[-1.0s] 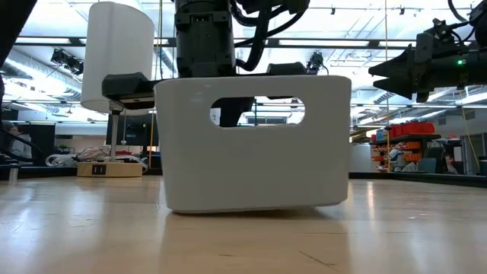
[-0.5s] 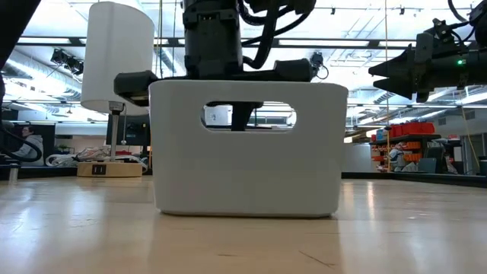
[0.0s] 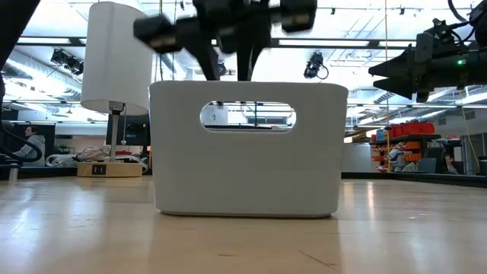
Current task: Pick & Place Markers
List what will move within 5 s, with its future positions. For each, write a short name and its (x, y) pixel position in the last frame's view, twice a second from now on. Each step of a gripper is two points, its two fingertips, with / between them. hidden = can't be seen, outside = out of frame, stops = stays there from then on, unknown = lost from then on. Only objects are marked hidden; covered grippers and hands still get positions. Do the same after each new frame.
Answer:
robot's left gripper: (220, 107)/(240, 104) (231, 61)/(261, 42) (241, 41)/outside (217, 50)/(197, 16) (169, 77)/(157, 71) (133, 94)/(127, 92) (134, 83)/(131, 75) (132, 83)/(126, 74) (132, 81)/(121, 71) (136, 68)/(130, 58) (136, 74)/(130, 66)

